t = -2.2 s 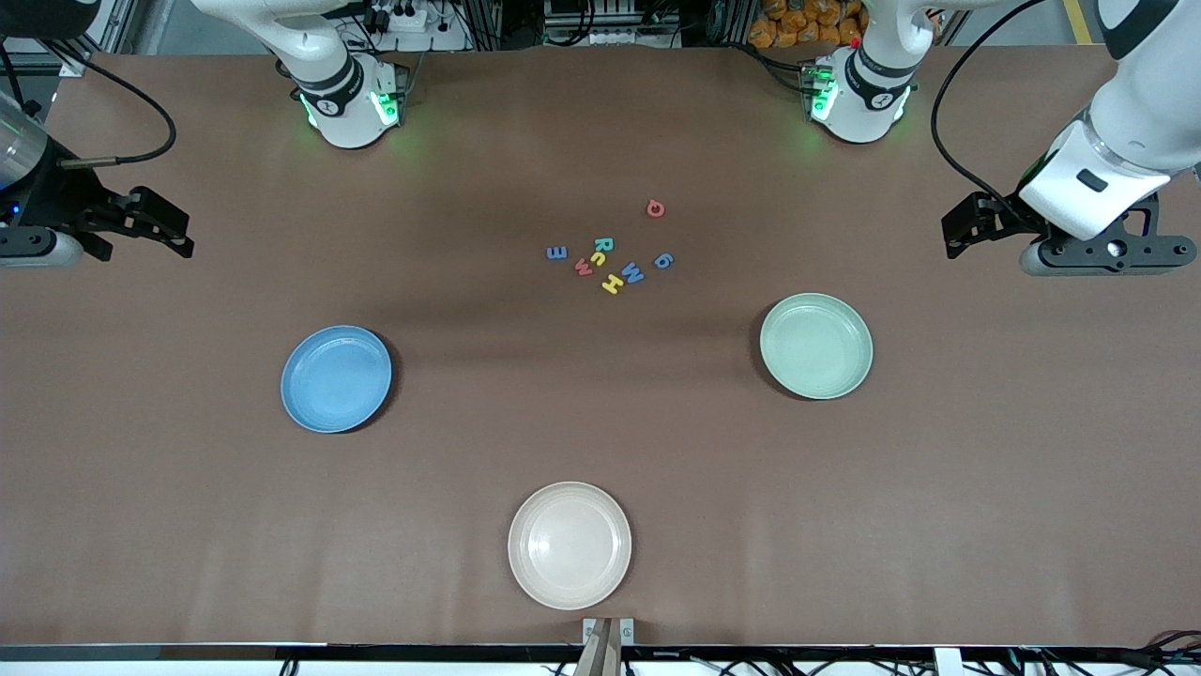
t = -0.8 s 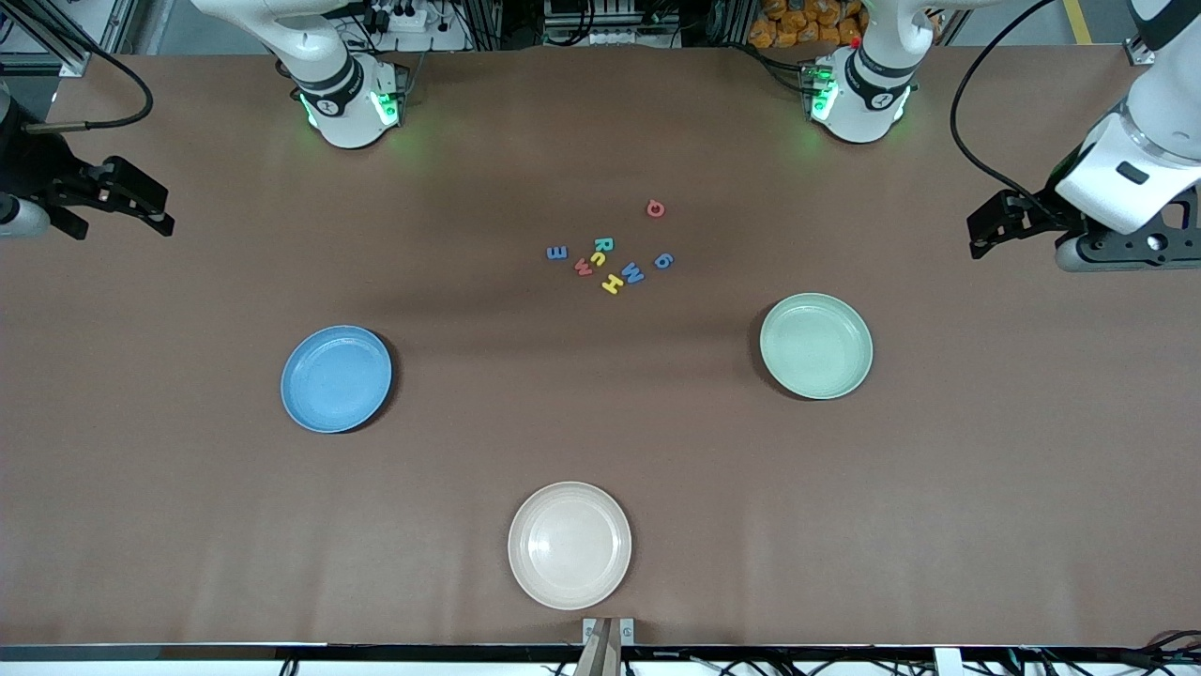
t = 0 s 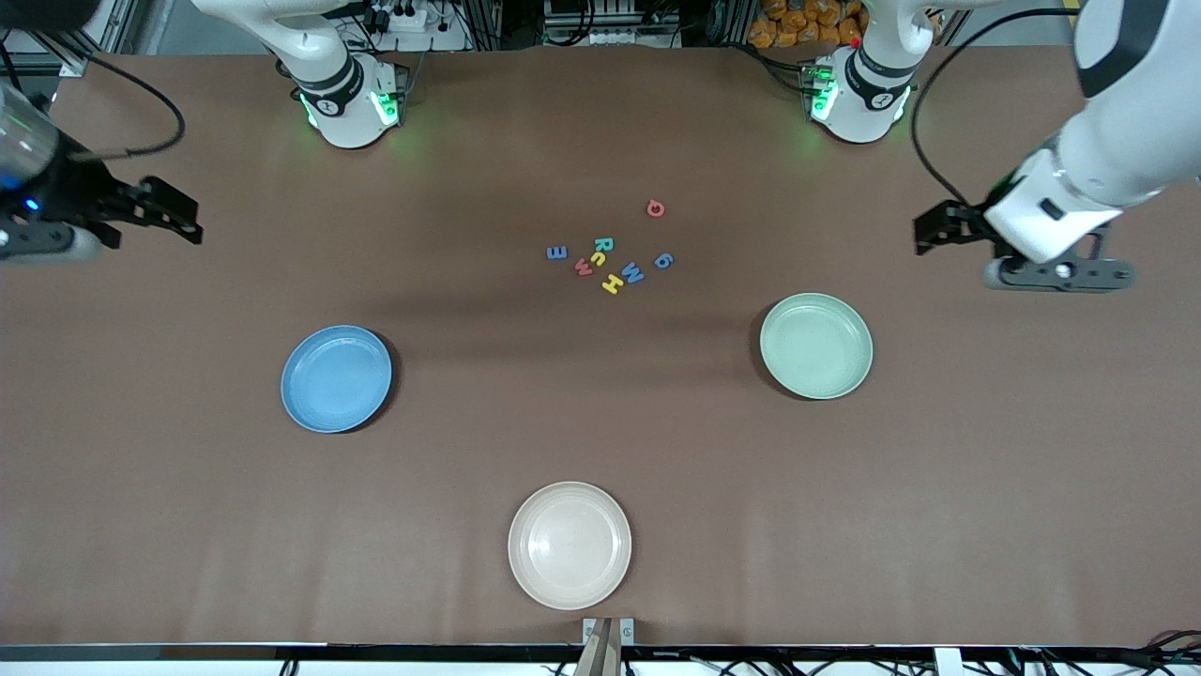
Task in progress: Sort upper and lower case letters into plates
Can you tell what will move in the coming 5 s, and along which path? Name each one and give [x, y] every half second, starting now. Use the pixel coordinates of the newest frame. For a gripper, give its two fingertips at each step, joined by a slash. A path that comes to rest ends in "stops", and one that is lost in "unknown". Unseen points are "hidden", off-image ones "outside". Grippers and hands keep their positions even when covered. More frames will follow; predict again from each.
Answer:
robot's left gripper: [920, 250]/[991, 253] [788, 250]/[853, 255] [698, 263]/[756, 275] [633, 275]/[685, 285] [607, 288]/[655, 300] [597, 295]/[642, 306] [598, 294]/[643, 306] [595, 284]/[636, 303] stops
robot's right gripper: [124, 242]/[199, 237] [194, 293]/[260, 288] [226, 309]/[290, 301] [264, 314]/[327, 307] [280, 312]/[341, 309] [286, 312]/[347, 311] stops

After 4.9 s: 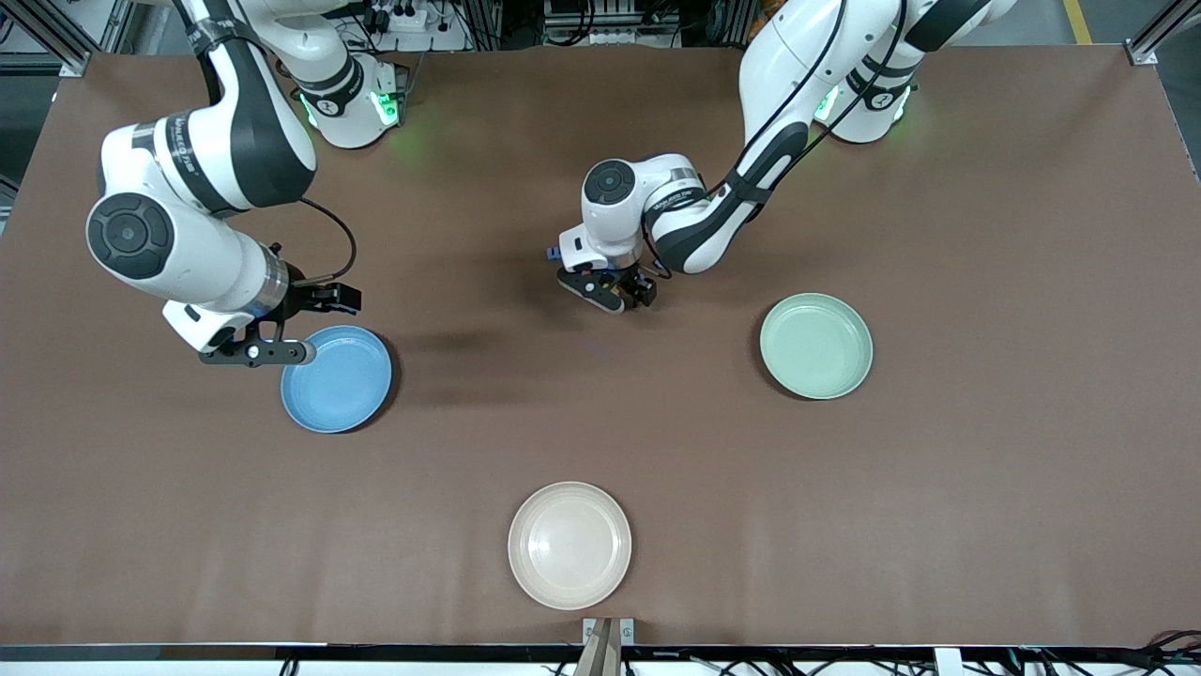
yellow letter H: [612, 284] [614, 285] [614, 285] [615, 287] [619, 289] hidden hidden hidden hidden hidden [801, 321]
robot's left gripper: [601, 284]/[635, 303] [604, 288]/[628, 300] [607, 290]/[625, 298] [611, 291]/[629, 298] [614, 293]/[632, 300] [650, 293]/[669, 301] [728, 302]/[747, 313] [782, 315]/[799, 329] [784, 316]/[802, 331] [771, 305]/[809, 337] [735, 295]/[778, 321]
robot's right gripper: [291, 309]/[351, 308] [291, 309]/[351, 308] [292, 308]/[352, 307] [292, 306]/[352, 305] [319, 299]/[379, 303] [370, 274]/[426, 275] [458, 248]/[509, 250] [516, 232]/[563, 233] [532, 237]/[574, 235] [539, 244]/[576, 241] [539, 247]/[573, 245]

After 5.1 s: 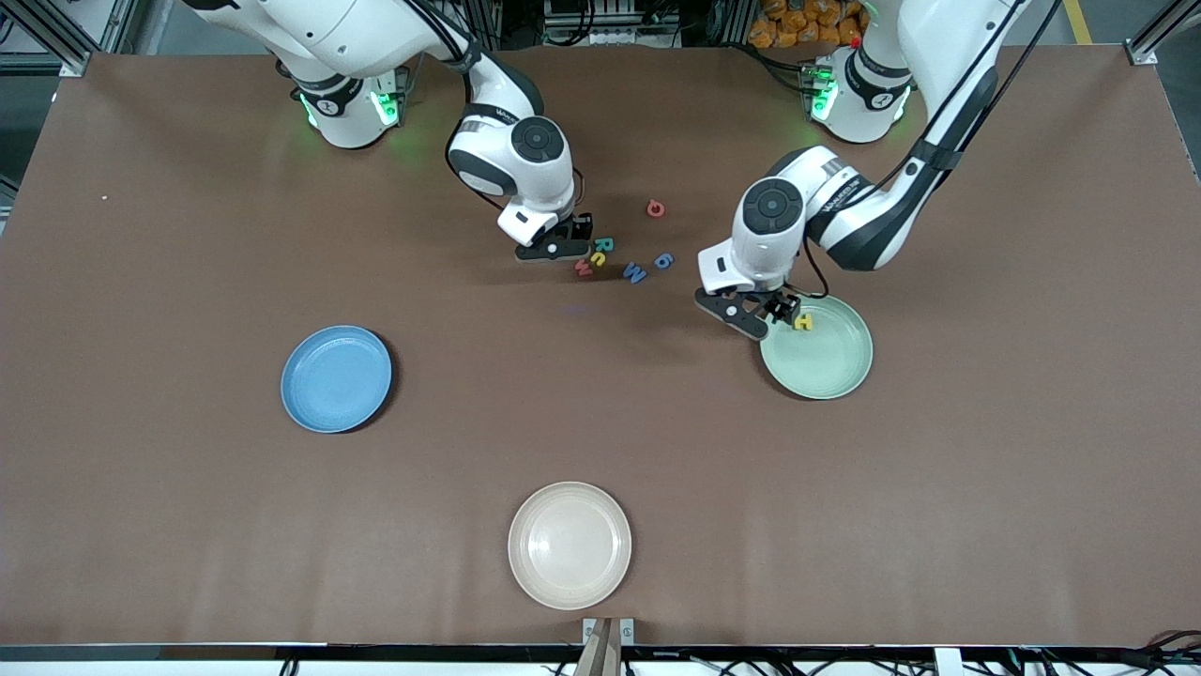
robot's left gripper: [731, 294]/[774, 319] [714, 291]/[759, 311] [712, 291]/[757, 310] [709, 290]/[754, 310] [694, 289]/[740, 307] [686, 286]/[732, 300] [673, 282]/[720, 290] [661, 284]/[707, 276] [641, 290]/[673, 257] [614, 296]/[639, 258] [619, 299]/[645, 264]
robot's right gripper: [538, 249]/[572, 246] [536, 254]/[568, 251] [543, 256]/[562, 255] [492, 287]/[512, 288] [367, 331]/[390, 334] [308, 363]/[328, 368] [273, 368]/[319, 377] [246, 356]/[304, 366] [227, 350]/[287, 358] [184, 315]/[251, 316] [145, 265]/[216, 265]

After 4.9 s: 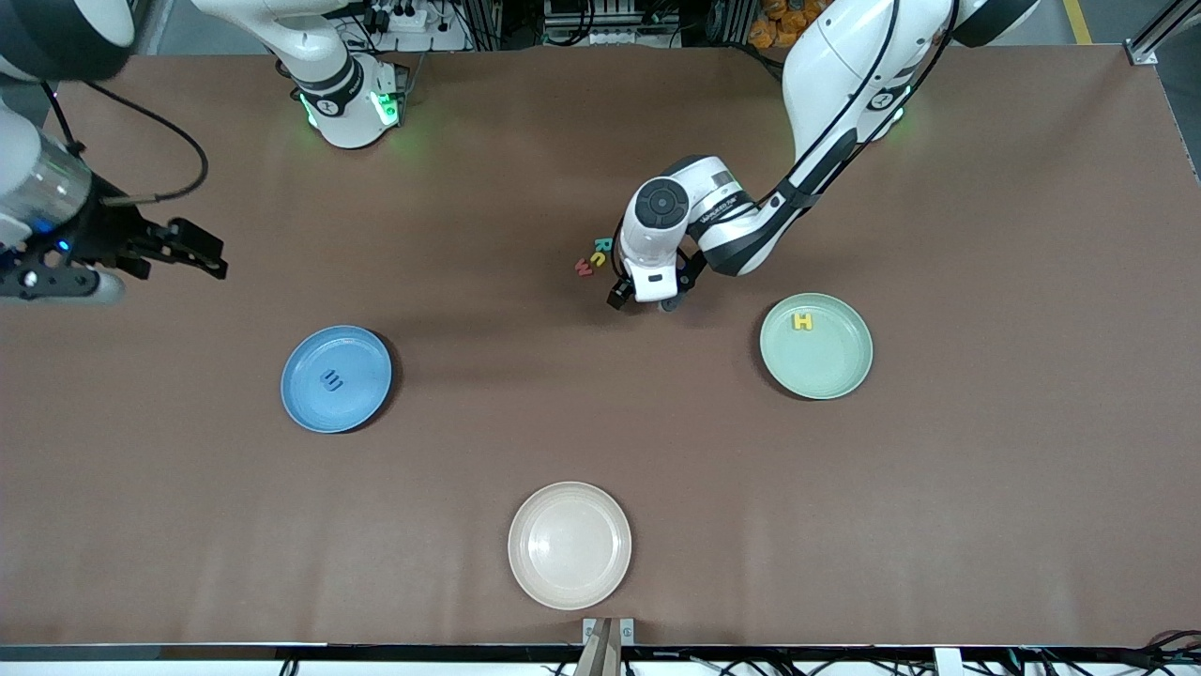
robot's left gripper: [619, 300]/[644, 264] [616, 294]/[641, 259] [615, 293]/[642, 260] [616, 292]/[639, 263] [618, 289]/[635, 268] [621, 286]/[632, 272] [625, 291]/[636, 276] [632, 292]/[643, 277] [650, 295]/[661, 279] [699, 285]/[714, 271] [783, 280]/[804, 273]
robot's right gripper: [153, 273]/[224, 273] [145, 259]/[217, 258] [166, 243]/[239, 239] [168, 246]/[241, 241] [179, 252]/[252, 245] [190, 261]/[262, 253] [224, 265]/[295, 257] [253, 271]/[323, 265] [262, 276]/[331, 271] [278, 283]/[345, 280] [362, 274]/[425, 281]

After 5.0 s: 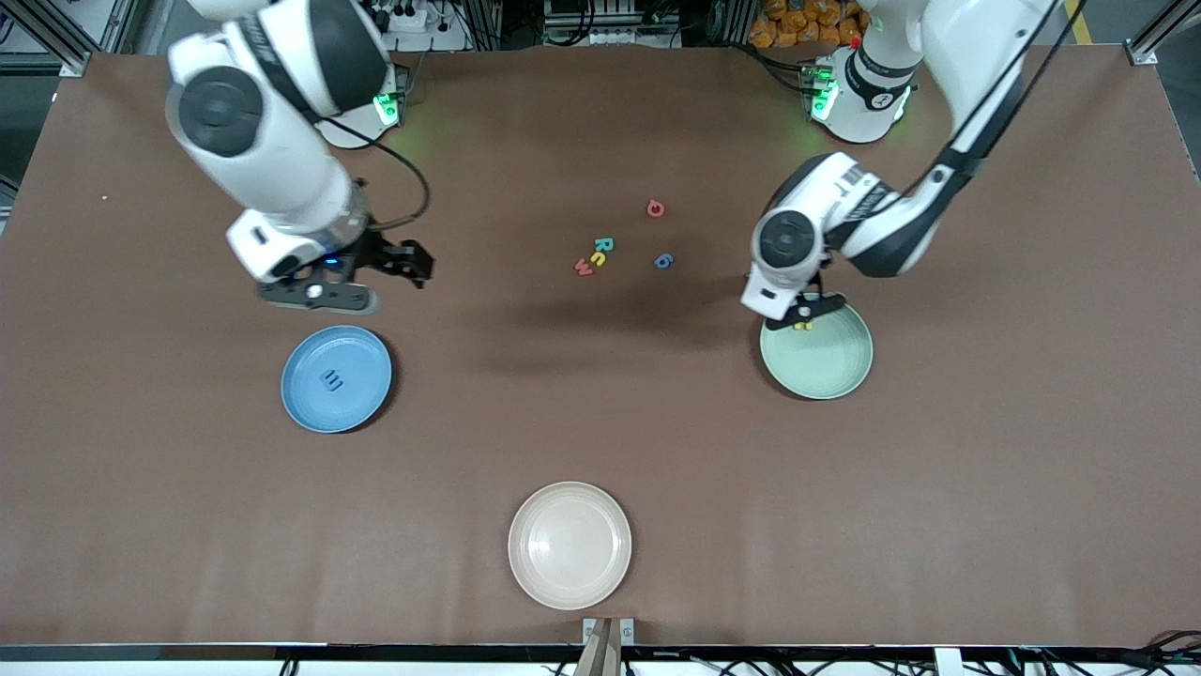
robot's left gripper: [779, 280]/[799, 273] [840, 281]/[863, 281] [809, 293]/[832, 295] [822, 302]/[844, 305] [820, 303]/[846, 307] [808, 301]/[859, 308] [800, 299]/[851, 306] [755, 293]/[806, 291] [726, 294]/[776, 286] [708, 296]/[757, 285] [670, 290]/[717, 276]
robot's right gripper: [358, 275]/[421, 282] [442, 261]/[496, 281] [528, 241]/[568, 271] [553, 244]/[582, 275] [561, 250]/[586, 282] [570, 253]/[591, 280] [573, 256]/[590, 278] [575, 259]/[590, 279] [578, 264]/[589, 277] [553, 279]/[565, 293] [467, 321]/[482, 336]

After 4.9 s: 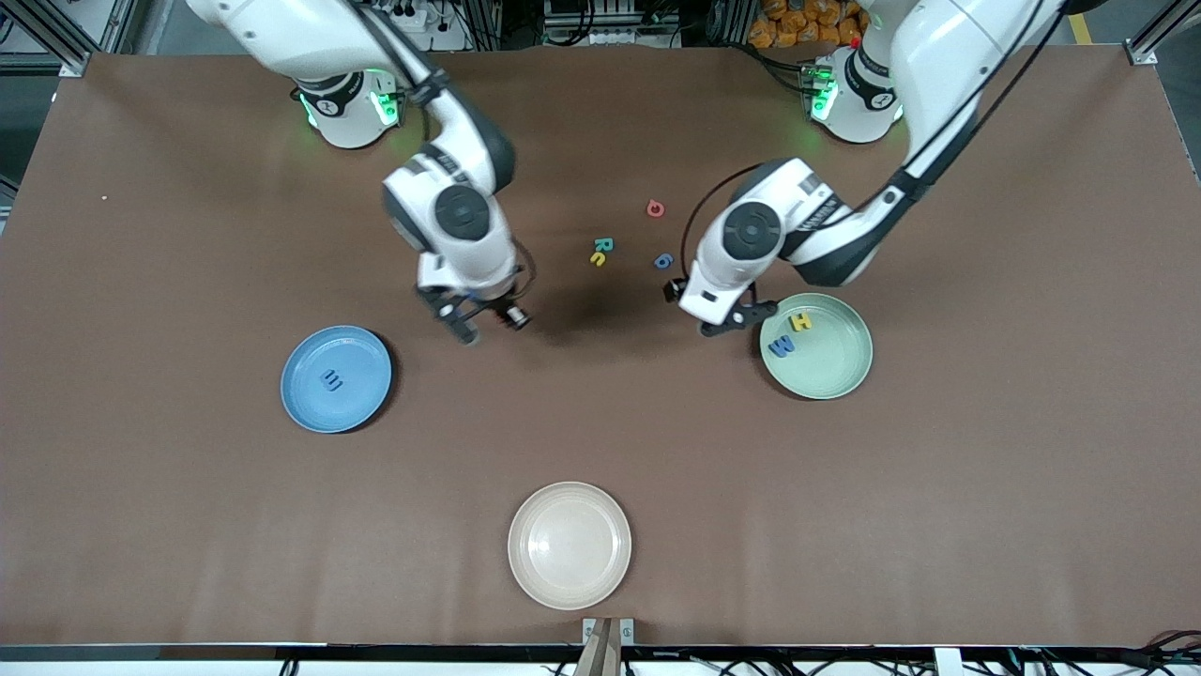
robot's left gripper: [679, 295]/[725, 280] [660, 286]/[707, 275] [570, 208]/[620, 206] [564, 192]/[610, 199] [595, 186]/[638, 197] [615, 191]/[660, 194] [625, 197]/[669, 196] [629, 207]/[673, 203] [632, 205]/[675, 201] [635, 213]/[671, 209] [639, 212]/[664, 209]
robot's right gripper: [492, 310]/[506, 324] [378, 337]/[396, 349] [329, 349]/[347, 360] [320, 350]/[360, 368] [322, 344]/[373, 363] [328, 321]/[381, 341] [364, 293]/[421, 312] [397, 277]/[454, 296] [397, 266]/[456, 284] [389, 258]/[450, 277] [385, 262]/[448, 277]

